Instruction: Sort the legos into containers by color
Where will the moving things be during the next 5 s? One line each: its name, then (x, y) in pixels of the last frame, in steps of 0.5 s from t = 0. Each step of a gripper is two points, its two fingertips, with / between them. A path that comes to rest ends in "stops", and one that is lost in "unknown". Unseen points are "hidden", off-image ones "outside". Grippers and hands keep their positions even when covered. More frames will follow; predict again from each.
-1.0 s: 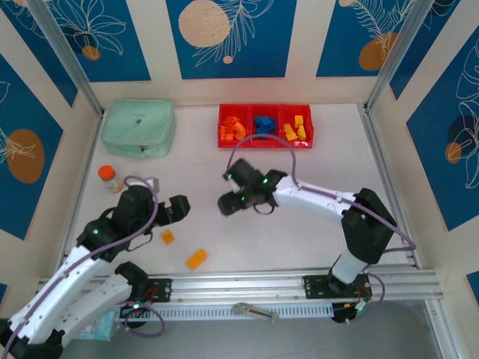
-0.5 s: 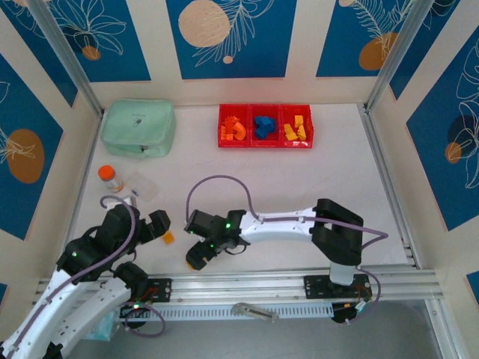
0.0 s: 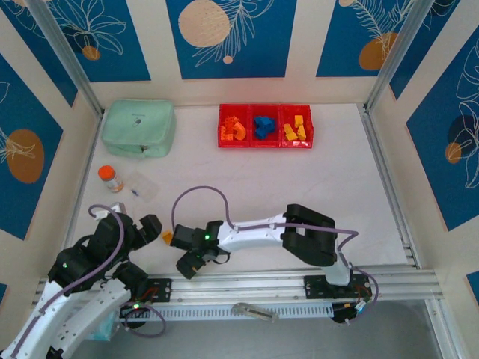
long yellow lego brick: (196, 264) hidden hidden hidden (291, 124) stops
robot's left gripper: (130, 235)/(155, 221) (134, 232)/(158, 219) (173, 208)/(198, 199) (199, 186)/(222, 180) (186, 188)/(210, 182) (145, 219)/(170, 209) (122, 235)/(147, 220) (118, 237)/(143, 221) (130, 229)/(154, 215) (177, 200)/(200, 193) (197, 181)/(219, 178)
robot's right gripper: (189, 267)/(207, 248) (198, 256)/(209, 245) (256, 166)/(270, 164) (289, 116)/(305, 118) (267, 135)/(290, 135) (199, 213)/(218, 202) (164, 237)/(178, 226) (167, 236)/(176, 229) (186, 225)/(193, 221) (264, 156)/(271, 156) (289, 120)/(302, 123)

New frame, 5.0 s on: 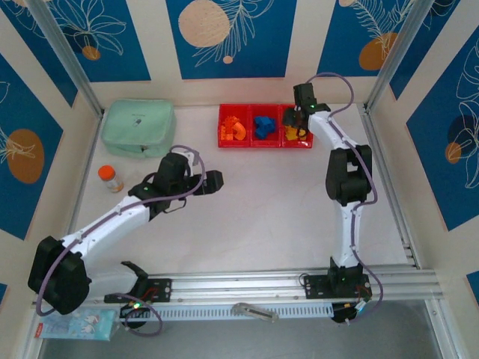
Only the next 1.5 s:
robot's left gripper: (197, 181)/(219, 178) (132, 174)/(160, 168) (134, 183)/(160, 181) (139, 172)/(165, 172)
robot's right gripper: (289, 120)/(302, 122) (307, 147)/(334, 151) (310, 170)/(335, 173) (305, 168)/(329, 168)

